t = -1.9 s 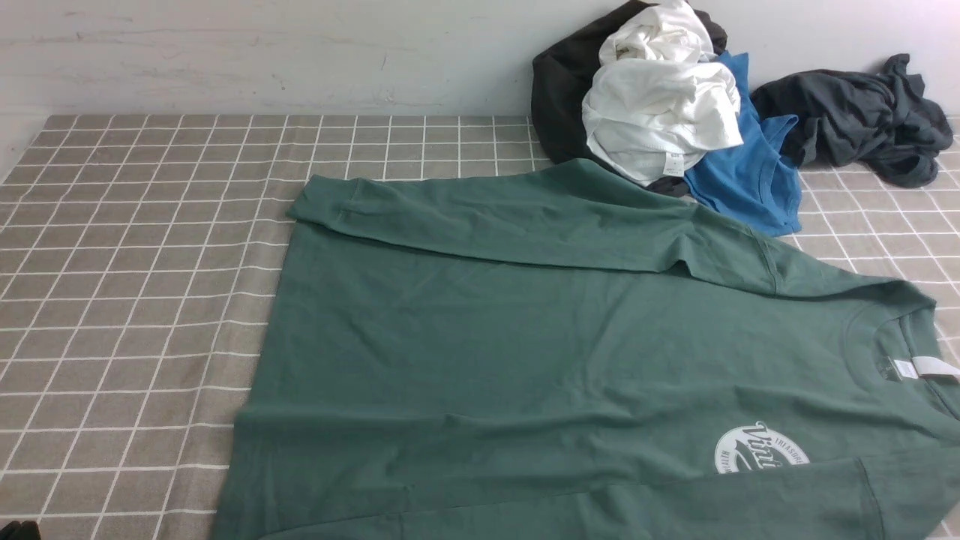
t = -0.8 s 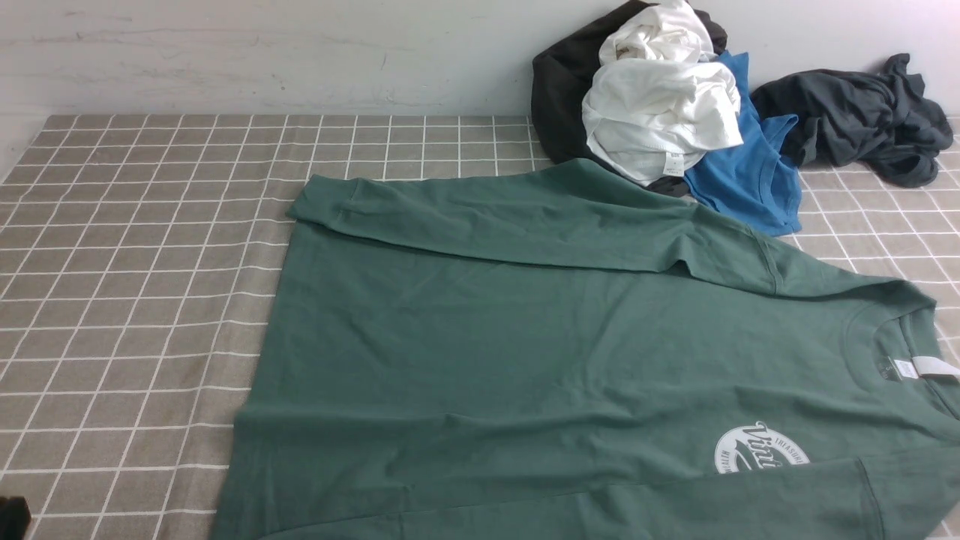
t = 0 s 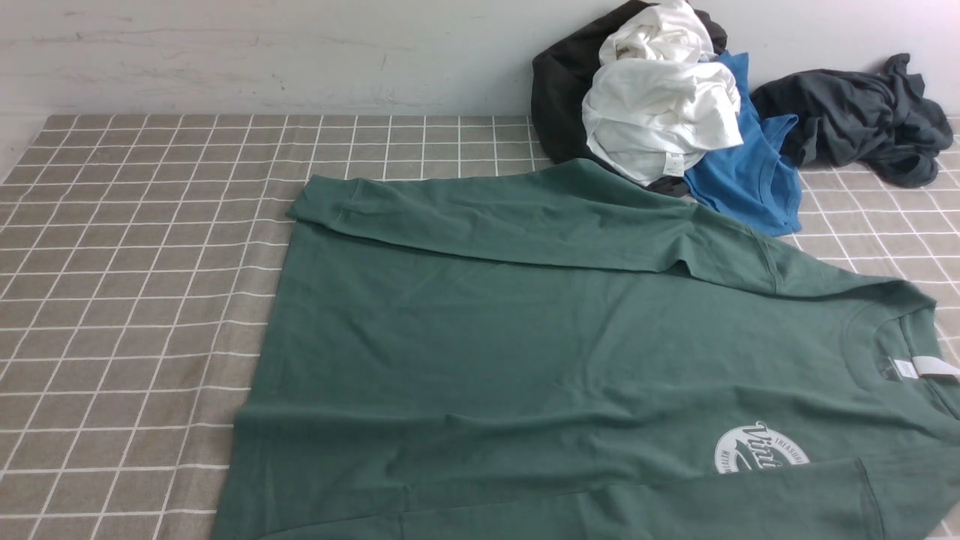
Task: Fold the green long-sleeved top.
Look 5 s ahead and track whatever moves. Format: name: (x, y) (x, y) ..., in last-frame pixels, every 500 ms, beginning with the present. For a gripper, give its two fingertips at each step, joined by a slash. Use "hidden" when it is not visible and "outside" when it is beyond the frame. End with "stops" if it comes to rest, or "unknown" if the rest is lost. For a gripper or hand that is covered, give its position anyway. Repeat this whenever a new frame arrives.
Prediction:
robot's left gripper: outside (59, 455)/(66, 455) outside outside (248, 341)/(252, 341) (277, 348)/(280, 349) (309, 333)/(313, 333) (325, 224)/(328, 225) (341, 242)/(345, 243) (300, 192)/(342, 192) (302, 220)/(337, 216)
robot's right gripper: outside outside (748, 482)/(748, 482) (736, 468)/(736, 468) (742, 466)/(742, 466) (763, 450)/(773, 446) (784, 475)/(831, 472) (819, 446)/(819, 446) (861, 388)/(863, 388) (803, 376)/(827, 374) (706, 427)/(725, 416)

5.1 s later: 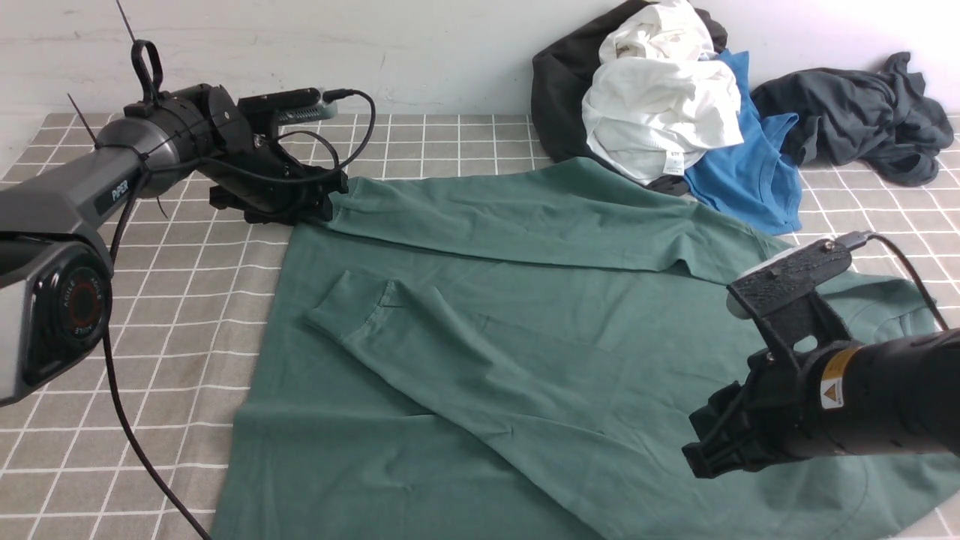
robot's left gripper: (304, 217)/(334, 213) (317, 204)/(318, 204) (294, 209)/(295, 209) (266, 356)/(267, 357) (301, 297)/(302, 297) (304, 293)/(305, 293) (299, 285)/(300, 285) (298, 275)/(300, 276) (293, 273)/(294, 274) (281, 280)/(285, 282) (243, 263)/(290, 281)
robot's right gripper: (705, 425)/(724, 414) (699, 413)/(718, 401) (698, 413)/(718, 401) (705, 425)/(724, 414) (764, 289)/(801, 282) (723, 295)/(750, 286) (785, 265)/(786, 265) (740, 295)/(772, 294) (781, 263)/(783, 263) (796, 265)/(803, 263) (795, 192)/(814, 187)

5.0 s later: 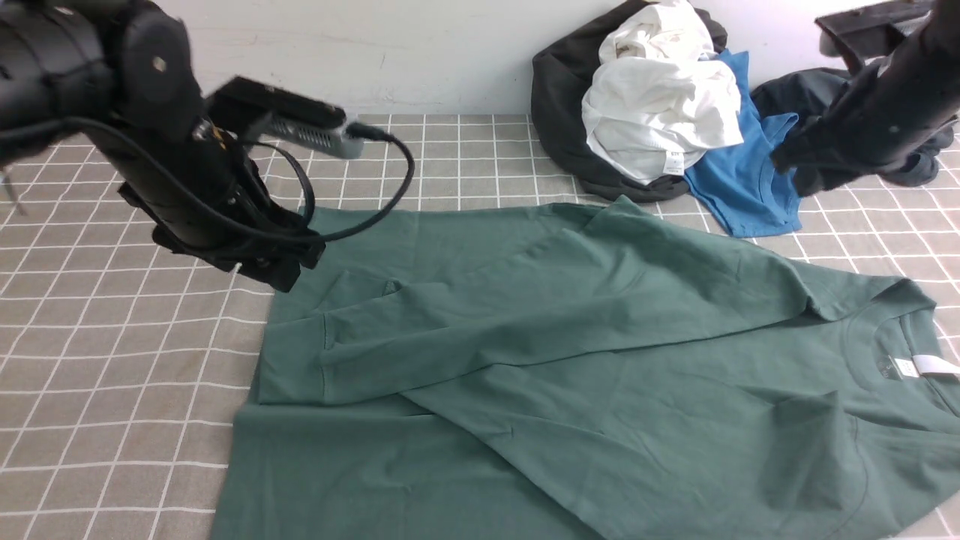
green long-sleeved top: (558, 386) (558, 386) (558, 386) (558, 386) (558, 386) (558, 386) (557, 387) (556, 388) (553, 366) (546, 320) (537, 286)
robot's left gripper: (243, 263)/(290, 281) (232, 319)/(282, 346) (232, 521)/outside outside outside outside outside (173, 516)/(173, 518) (168, 512)/(168, 514) (192, 306)/(193, 306) (226, 199)/(227, 199)
robot's right gripper: (795, 192)/(814, 187) (729, 266)/(729, 266) (766, 129)/(766, 129) (677, 79)/(677, 79) outside (767, 298)/(770, 292) outside/(898, 490) outside/(911, 490) (883, 481)/(883, 478) (859, 304)/(860, 302) (754, 205)/(756, 204)

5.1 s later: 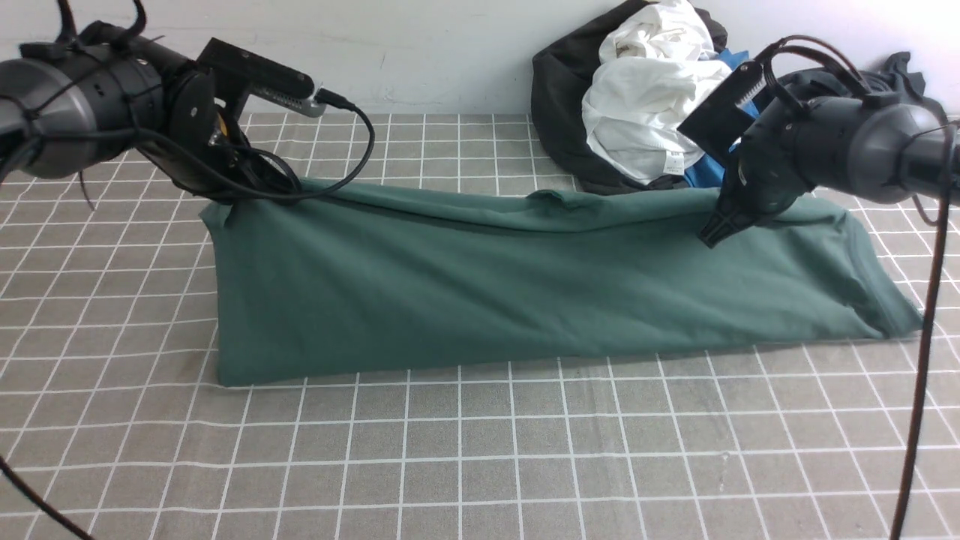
robot's left gripper: (233, 191)/(234, 191) (237, 177)/(259, 186) (248, 127)/(264, 132) (351, 214)/(351, 214) (349, 252)/(349, 252) (298, 219)/(298, 219) (188, 330)/(188, 330) (171, 384)/(171, 385) (172, 392)/(172, 392) (175, 384)/(175, 384) (178, 383)/(179, 384)
robot's right gripper: (750, 206)/(751, 205) (736, 212)/(748, 205) (707, 167)/(721, 162) (578, 214)/(578, 214) (648, 179)/(649, 179) (849, 194)/(864, 195) (820, 288)/(877, 301) (841, 249)/(845, 249) (921, 112)/(926, 112) (432, 221)/(436, 220) (375, 175)/(411, 161)

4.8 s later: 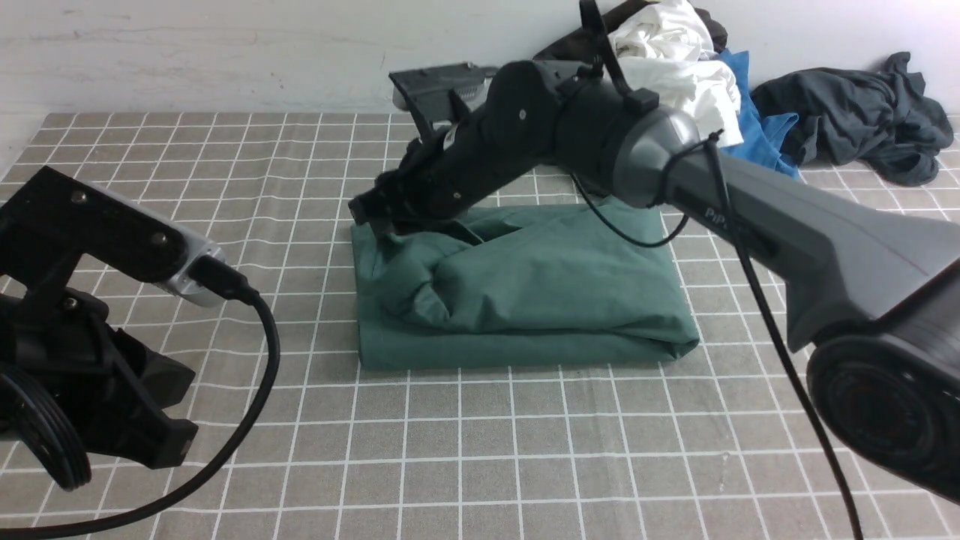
robot's left gripper: (178, 383)/(178, 383) (189, 383)/(189, 384) (162, 335)/(162, 335) (75, 341)/(75, 341) (105, 412)/(105, 412) (108, 421)/(108, 422) (108, 423)/(108, 423) (108, 424)/(108, 424) (108, 424)/(108, 424) (81, 473)/(81, 473) (51, 513)/(51, 513)
robot's right gripper: (370, 221)/(393, 214) (429, 231)/(445, 224) (342, 204)/(343, 203) outside outside outside outside stops

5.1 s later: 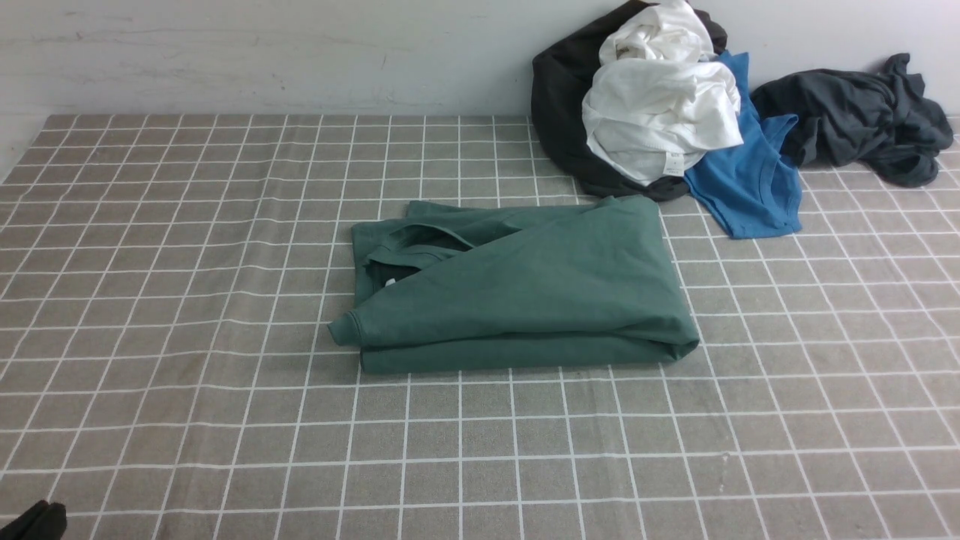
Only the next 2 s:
robot's left gripper: (53, 523)/(53, 523) outside outside stops

